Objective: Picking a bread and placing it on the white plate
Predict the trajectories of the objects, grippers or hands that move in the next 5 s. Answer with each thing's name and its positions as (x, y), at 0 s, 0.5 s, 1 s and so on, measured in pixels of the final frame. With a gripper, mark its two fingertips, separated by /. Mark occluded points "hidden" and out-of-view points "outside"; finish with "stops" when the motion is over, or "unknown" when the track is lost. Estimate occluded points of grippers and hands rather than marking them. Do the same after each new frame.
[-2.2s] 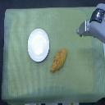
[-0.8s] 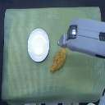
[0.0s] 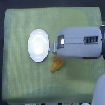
golden brown bread: (59, 60) (59, 60) (59, 60) (59, 60) (59, 60) (59, 61) (59, 59) (59, 57) (57, 53) (50, 45) (41, 38)
grey robot gripper: (54, 55)/(67, 55) (55, 54)/(68, 55) (56, 56)/(69, 57) (57, 56)/(68, 57) (57, 57)/(67, 58) (58, 57)/(65, 58) (58, 56)/(66, 56) (58, 54)/(66, 54) (56, 49)/(64, 50) (49, 41)/(57, 42) (40, 34)/(48, 35)

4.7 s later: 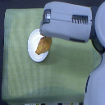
golden brown bread: (45, 41) (38, 37) (34, 37) (34, 38) (38, 40) (43, 42) (44, 43) stops
grey robot gripper: (45, 37)/(52, 38) (38, 34)/(45, 35) (34, 34)/(42, 35) (34, 34)/(41, 35) (33, 34)/(43, 35) (32, 33)/(45, 34) (32, 32)/(46, 33) (35, 29)/(50, 30) (39, 26)/(53, 27) (46, 25)/(60, 26) (59, 27)/(73, 28)

